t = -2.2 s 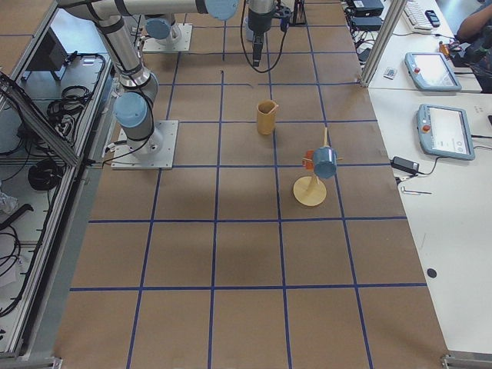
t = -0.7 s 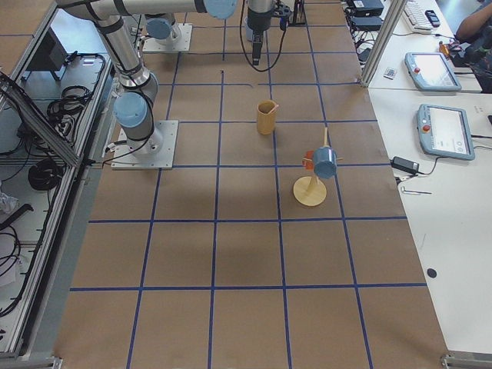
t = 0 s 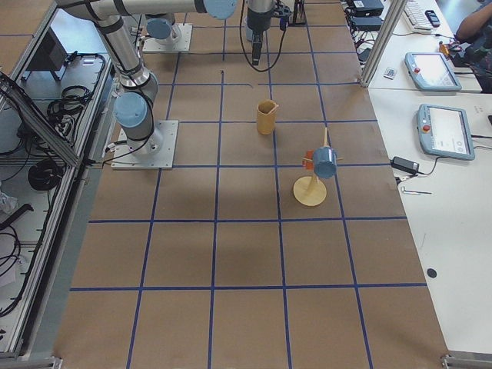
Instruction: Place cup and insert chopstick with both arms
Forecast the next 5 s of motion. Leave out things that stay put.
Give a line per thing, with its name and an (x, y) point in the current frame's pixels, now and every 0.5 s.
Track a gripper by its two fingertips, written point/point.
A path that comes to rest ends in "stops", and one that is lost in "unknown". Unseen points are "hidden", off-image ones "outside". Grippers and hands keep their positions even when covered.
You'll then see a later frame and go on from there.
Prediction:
light blue cup: (252, 32) hidden hidden hidden hidden hidden hidden hidden hidden (255, 70) (263, 72)
robot's left gripper: outside outside (250, 4)/(251, 12) (250, 9)/(250, 18) (248, 13)/(248, 21) (248, 20)/(248, 23) (251, 21)/(251, 21) (252, 37)/(252, 37) (247, 56)/(248, 57) (252, 61)/(253, 61) (259, 63)/(260, 63)
robot's right gripper: (257, 49)/(255, 65) (253, 52)/(257, 68) (253, 69)/(270, 81) (263, 88)/(285, 94) (266, 98)/(288, 103) (266, 103)/(287, 108) (266, 106)/(282, 111) (269, 109)/(278, 111) (271, 109)/(276, 110) (273, 108)/(275, 108) (272, 105)/(275, 105)

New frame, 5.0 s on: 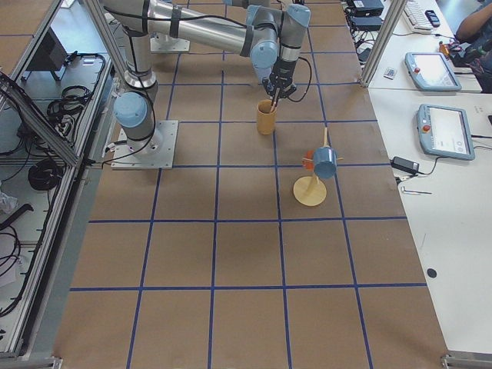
pink chopstick: (271, 110) (271, 103) (271, 92) (274, 68) (271, 57) (268, 54) (266, 54) (263, 55) (262, 59) (261, 63) (261, 65)
robot's left gripper: (259, 63)/(259, 63) (261, 64)/(262, 66) (269, 46)/(273, 52) (273, 9)/(276, 17) outside outside outside outside outside outside outside
robot's right gripper: (272, 105)/(275, 106) (271, 99)/(273, 99) (270, 87)/(272, 88) (273, 64)/(275, 64) (267, 47)/(269, 48) (261, 39)/(263, 40) (259, 43)/(261, 43) (257, 44)/(259, 45) (255, 42)/(263, 46) (263, 28)/(279, 37) (273, 29)/(281, 43)

